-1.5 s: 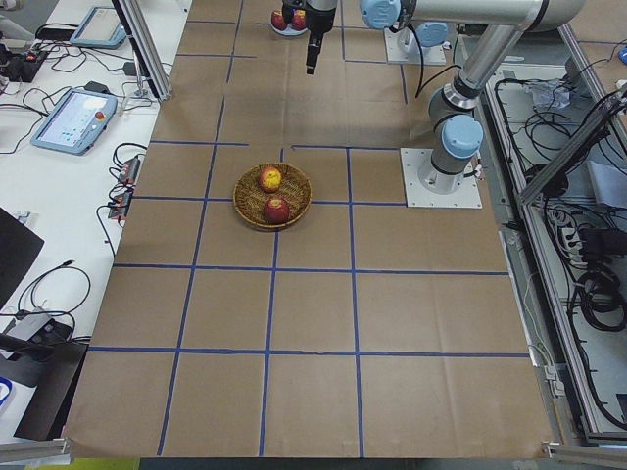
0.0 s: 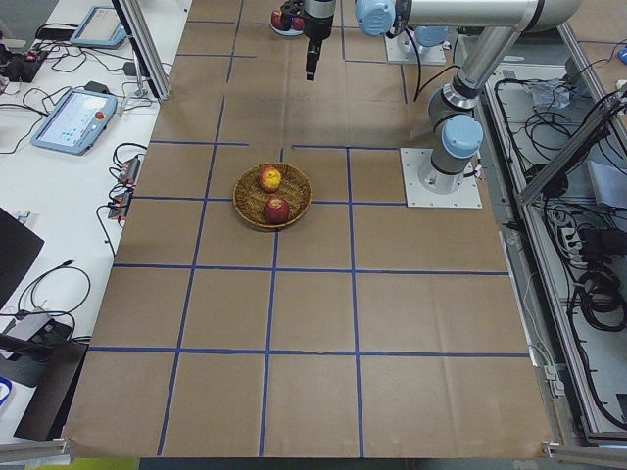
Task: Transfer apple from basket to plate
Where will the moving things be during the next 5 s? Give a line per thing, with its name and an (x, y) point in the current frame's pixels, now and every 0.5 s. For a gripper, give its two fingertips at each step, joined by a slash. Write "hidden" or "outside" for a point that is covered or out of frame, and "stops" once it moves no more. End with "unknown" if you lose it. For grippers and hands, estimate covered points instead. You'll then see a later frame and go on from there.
yellow-red apple: (270, 178) (270, 178) (270, 178) (270, 178) (270, 178) (270, 178) (270, 178) (270, 179) (268, 178) (265, 176) (273, 136)
robot's left gripper: (310, 80)/(314, 60) (310, 87)/(314, 67) (300, 109)/(306, 89) (281, 139)/(290, 119) (266, 166)/(277, 146) (257, 181)/(270, 162) (261, 185)/(274, 166) (268, 190)/(279, 170) (267, 195)/(278, 178) (264, 189)/(272, 177) (266, 147)/(272, 136)

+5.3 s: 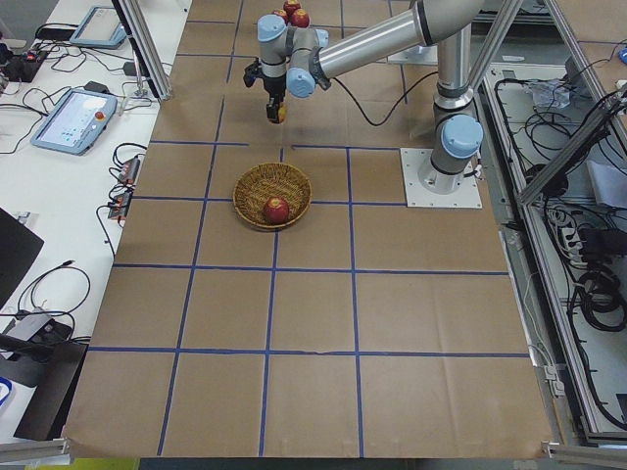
yellow-red apple: (277, 113) (276, 89) (276, 87) (278, 89) stops
robot's left gripper: (275, 124)/(280, 113) (276, 98)/(280, 88) (276, 94)/(280, 85) (277, 97)/(281, 88) (278, 100)/(282, 91) (278, 100)/(283, 89) (275, 89)/(281, 74) (281, 71)/(287, 54) (295, 73)/(301, 53) stops
robot's right gripper: outside outside outside outside outside outside outside outside outside (281, 28)/(286, 15) (270, 67)/(276, 54)

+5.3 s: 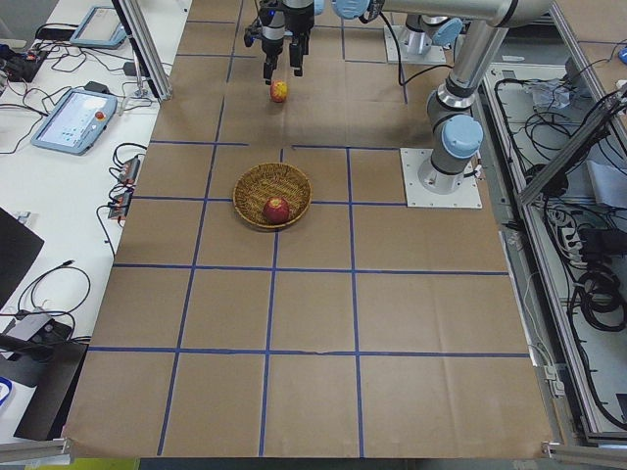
yellow-red apple: (279, 91) (279, 91) (276, 88) (271, 68) (268, 23) hidden hidden hidden hidden hidden hidden
robot's right gripper: (270, 84)/(275, 70) (275, 95)/(280, 81) (278, 97)/(282, 84) (268, 83)/(272, 74) (268, 34)/(270, 25) outside outside (290, 5)/outside (290, 5)/outside (291, 3)/outside outside

